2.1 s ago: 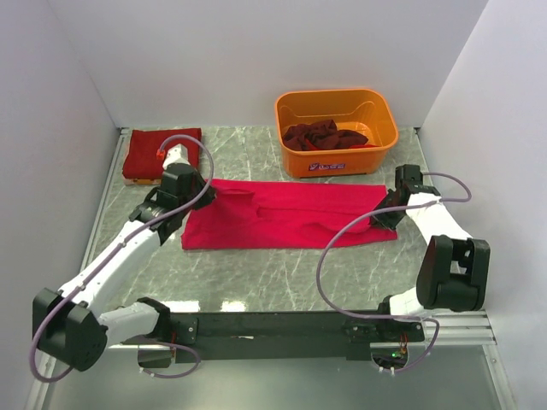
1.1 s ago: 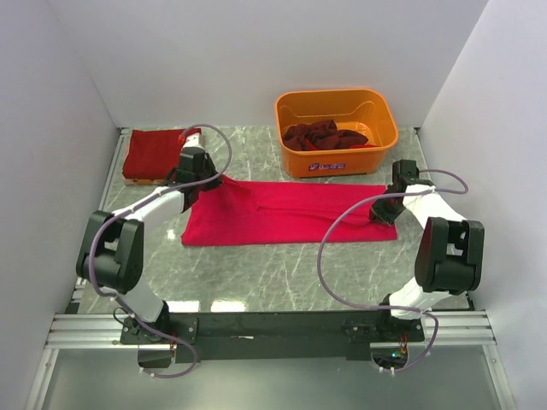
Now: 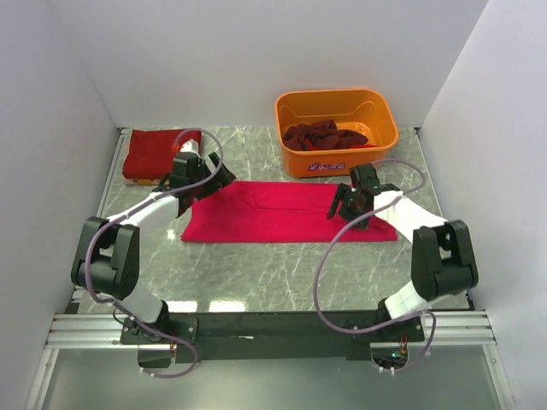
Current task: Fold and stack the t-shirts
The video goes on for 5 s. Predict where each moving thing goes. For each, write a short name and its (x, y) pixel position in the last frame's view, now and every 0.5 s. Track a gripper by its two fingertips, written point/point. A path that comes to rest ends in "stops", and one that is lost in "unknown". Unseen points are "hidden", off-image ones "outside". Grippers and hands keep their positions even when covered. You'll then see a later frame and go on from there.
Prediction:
bright pink-red t-shirt: (288, 212) (288, 212) (288, 212) (288, 210) (280, 215) (279, 219) (277, 219) (270, 222) (267, 230) stops
robot's left gripper: (213, 189)/(235, 177) (212, 214)/(234, 202) (212, 213)/(234, 201) (219, 197)/(240, 186) (235, 170)/(255, 160) (246, 152)/(265, 145) (237, 146)/(257, 138) (227, 144)/(247, 135) (223, 198)/(247, 188) (238, 309)/(261, 304) (250, 323)/(257, 321)
robot's right gripper: (329, 218)/(348, 227) (355, 204)/(374, 215) (366, 190)/(384, 201) (347, 216)/(365, 228) (291, 287)/(311, 287) (253, 310)/(269, 299) (292, 259)/(314, 256) (274, 297)/(294, 290) (271, 297)/(291, 289) (305, 298)/(326, 298) (310, 310)/(323, 311)

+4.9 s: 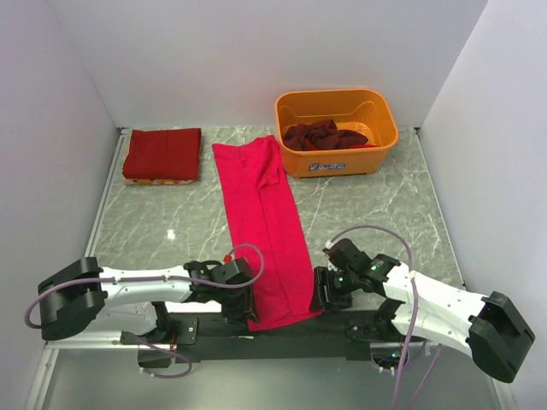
bright pink-red t-shirt: (266, 232) (266, 232) (262, 215) (260, 203) (259, 198) (258, 197) (258, 196) (258, 196) (258, 196) (258, 200) (260, 228)
robot's left gripper: (248, 323)/(259, 321) (254, 321)/(254, 321) (254, 276)/(254, 276) (245, 230)/(245, 230) (239, 211)/(239, 211) (238, 209)/(238, 209) (223, 207)/(246, 194) (222, 240)/(245, 228) (232, 256)/(245, 249) (240, 250)/(240, 250) (237, 285)/(237, 285)
robot's right gripper: (310, 309)/(324, 310) (315, 312)/(315, 312) (301, 265)/(301, 265) (290, 217)/(290, 217) (282, 200)/(282, 200) (281, 200)/(281, 200) (274, 189)/(290, 192) (287, 217)/(303, 219) (293, 240)/(307, 242) (299, 243)/(299, 243) (303, 279)/(303, 279)

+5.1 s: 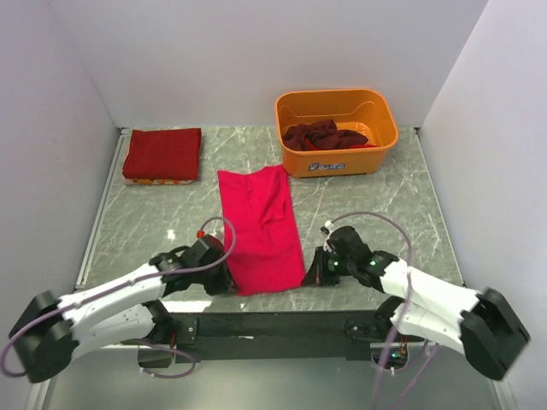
bright pink-red t-shirt: (261, 231) (259, 223) (259, 211) (257, 206) (256, 201) (257, 201) (258, 202) (255, 219) (252, 238) stops
robot's left gripper: (238, 289)/(238, 289) (237, 260)/(237, 260) (230, 220)/(230, 220) (223, 198)/(223, 198) (216, 188)/(230, 178) (213, 184)/(233, 170) (230, 204)/(250, 192) (223, 230)/(245, 218) (205, 241)/(229, 228) (212, 237)/(230, 231) (229, 228)/(229, 228)
robot's right gripper: (302, 283)/(302, 283) (300, 237)/(300, 237) (294, 193)/(294, 193) (286, 174)/(286, 174) (277, 159)/(283, 160) (269, 166)/(283, 169) (263, 194)/(278, 196) (260, 240)/(276, 240) (276, 227)/(296, 228) (309, 218)/(329, 222) (316, 219)/(336, 224)

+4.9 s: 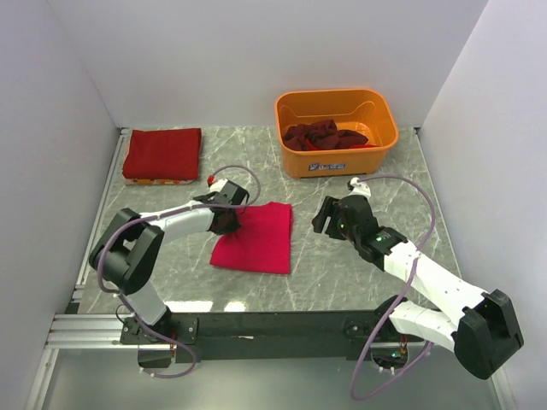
bright pink-red t-shirt: (254, 238) (239, 227) (210, 178) (196, 154) (190, 141) (176, 143) (169, 146) (166, 146) stops
robot's left gripper: (229, 230)/(230, 230) (214, 210)/(214, 210) (191, 162)/(191, 162) (185, 126)/(185, 126) (184, 113)/(184, 113) (160, 118)/(160, 118) (145, 130)/(145, 130) (137, 131)/(137, 131) (112, 130)/(138, 125) (178, 125)/(208, 113) (205, 215)/(233, 205)
robot's right gripper: (314, 221)/(334, 225) (323, 214)/(344, 218) (327, 215)/(347, 219) (329, 214)/(349, 219) (329, 214)/(350, 219) (329, 214)/(350, 219) (331, 215)/(353, 220) (336, 217)/(358, 224) (342, 218)/(363, 225) (342, 213)/(364, 221) (339, 211)/(360, 219)

